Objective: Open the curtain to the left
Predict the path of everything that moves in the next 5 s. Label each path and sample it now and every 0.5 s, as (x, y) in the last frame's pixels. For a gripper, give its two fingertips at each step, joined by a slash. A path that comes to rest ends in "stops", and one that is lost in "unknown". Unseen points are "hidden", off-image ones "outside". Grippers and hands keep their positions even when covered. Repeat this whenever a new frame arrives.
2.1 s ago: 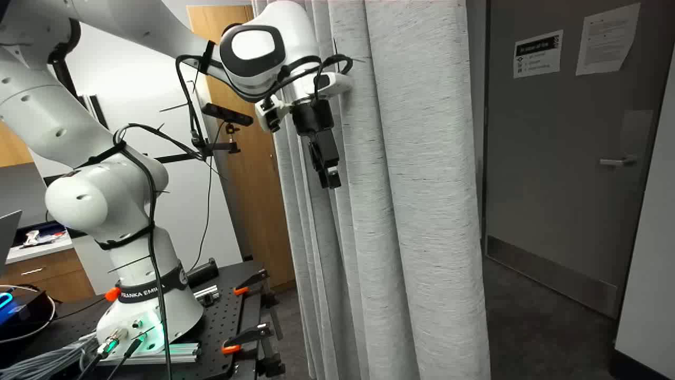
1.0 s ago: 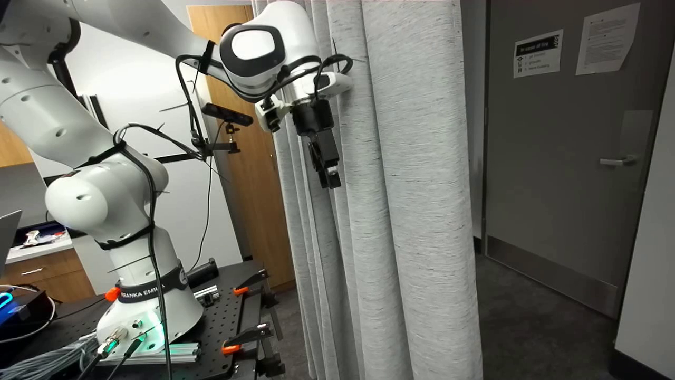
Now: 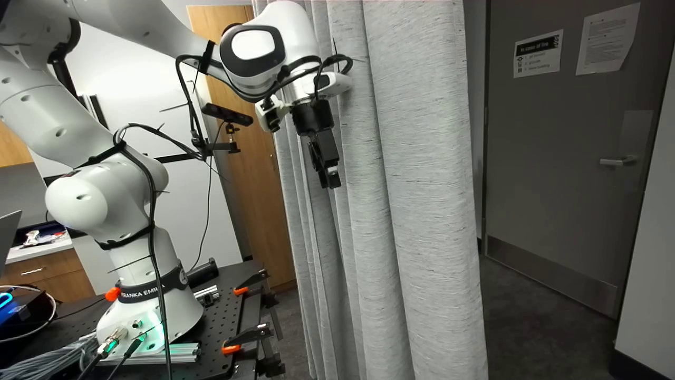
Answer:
gripper: (336, 186)/(328, 187) (336, 186)/(328, 187) (336, 186)/(328, 187) (336, 186)/(328, 187) (336, 186)/(328, 187) (336, 186)/(328, 187) (336, 186)/(329, 186) (350, 178)/(345, 179) (368, 159)/(366, 165) (387, 113)/(386, 126) (408, 94)/(402, 106)

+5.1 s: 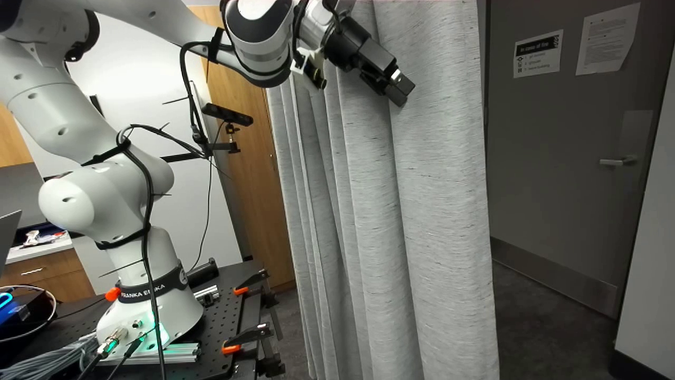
gripper: (410, 91)/(403, 102) (416, 87)/(406, 98) (410, 103)/(397, 112) (404, 115)/(389, 122) (399, 117)/(383, 125) (402, 112)/(386, 118) (424, 77)/(410, 85) (430, 66)/(420, 76) (435, 56)/(426, 68) (448, 77)/(432, 80) (476, 69)/(451, 73)

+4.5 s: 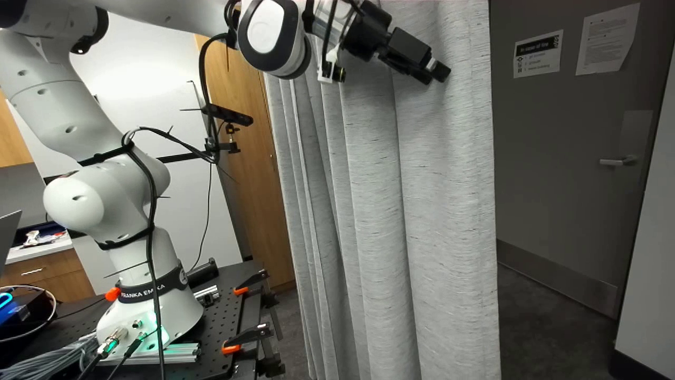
grey curtain: (388, 190) (388, 190) (388, 190) (388, 190) (385, 190) (392, 188) (386, 190) (359, 192) (338, 191) (318, 190) (308, 190)
gripper: (446, 75)/(431, 80) (475, 69)/(450, 74) (471, 74)/(436, 75) (471, 99)/(435, 94) (474, 119)/(462, 117) (477, 80)/(476, 80) (442, 67)/(441, 68) (394, 95)/(393, 95) (356, 102)/(356, 102) (332, 104)/(331, 104) (329, 105)/(329, 105)

